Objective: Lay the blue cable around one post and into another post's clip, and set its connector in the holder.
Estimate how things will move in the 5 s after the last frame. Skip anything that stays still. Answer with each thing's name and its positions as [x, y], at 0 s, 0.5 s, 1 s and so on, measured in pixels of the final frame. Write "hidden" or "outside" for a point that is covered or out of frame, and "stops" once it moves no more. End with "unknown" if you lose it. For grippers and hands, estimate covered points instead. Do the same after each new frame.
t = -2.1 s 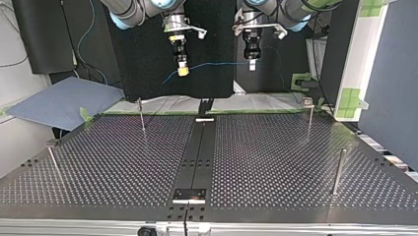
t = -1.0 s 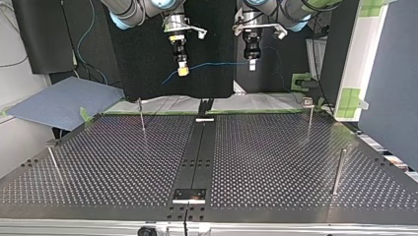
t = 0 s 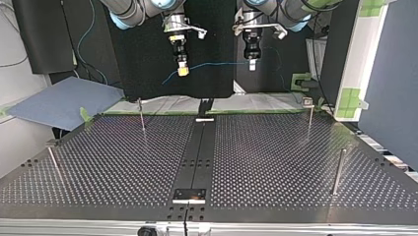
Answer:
blue cable: [238, 63] [238, 63] [238, 63] [238, 63] [238, 61] [240, 59] [245, 54] [245, 52] [244, 57] [243, 65] [246, 77]
robot's left gripper: [252, 69] [252, 69] [252, 69] [252, 69] [252, 64] [252, 64] [252, 58] [257, 58] [260, 61] [265, 65] [267, 76]
robot's right gripper: [184, 71] [184, 71] [184, 71] [184, 71] [184, 72] [184, 72] [195, 58] [196, 56] [187, 64] [185, 73] [184, 82]

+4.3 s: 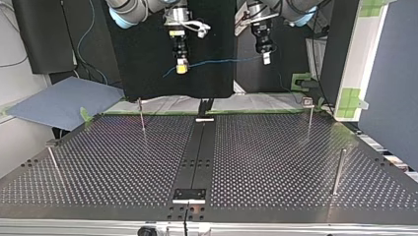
blue cable: [242, 60] [244, 72] [247, 84] [253, 95] [271, 105] [290, 115] [304, 126] [316, 136] [328, 145] [338, 159] [340, 167]
robot's left gripper: [266, 62] [266, 70] [272, 87] [293, 108] [322, 124] [349, 133] [358, 148] [390, 159] [412, 170] [411, 181] [396, 188]
robot's right gripper: [183, 68] [186, 78] [180, 86] [184, 97] [198, 110] [213, 119] [224, 131] [230, 135] [238, 139] [246, 147] [249, 151]

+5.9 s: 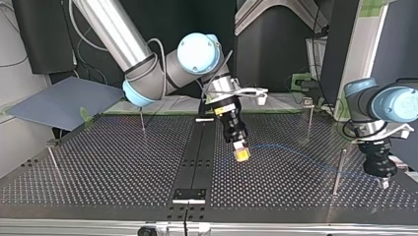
blue cable: [330, 168] [319, 163] [308, 156] [303, 152] [297, 149] [291, 146] [282, 142] [273, 139] [265, 131] [257, 121] [253, 119]
robot's left gripper: [384, 186] [366, 177] [353, 173] [353, 173] [350, 170] stops
robot's right gripper: [242, 152] [239, 144] [232, 132] [226, 126] [216, 119] [204, 113] [191, 106] [175, 98] [164, 85] [154, 71] [144, 66]

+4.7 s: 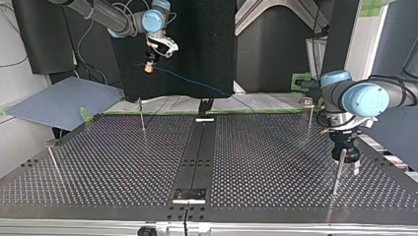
blue cable: [255, 113] [251, 122] [247, 132] [244, 136] [243, 133] [243, 130] [242, 134] [240, 128] stops
robot's right gripper: [151, 67] [140, 73] [126, 80] [119, 77] [115, 83] [115, 82] [111, 73] [111, 67] [109, 72] [102, 79] [107, 85]

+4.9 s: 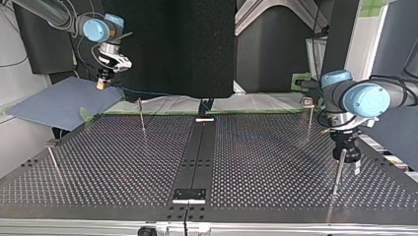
robot's left gripper: [349, 170] [348, 170] [347, 169] [350, 164] [352, 143] [371, 151] [414, 165] [411, 172] [382, 156] [364, 135] [362, 119]
robot's right gripper: [104, 85] [112, 82] [112, 84] stops

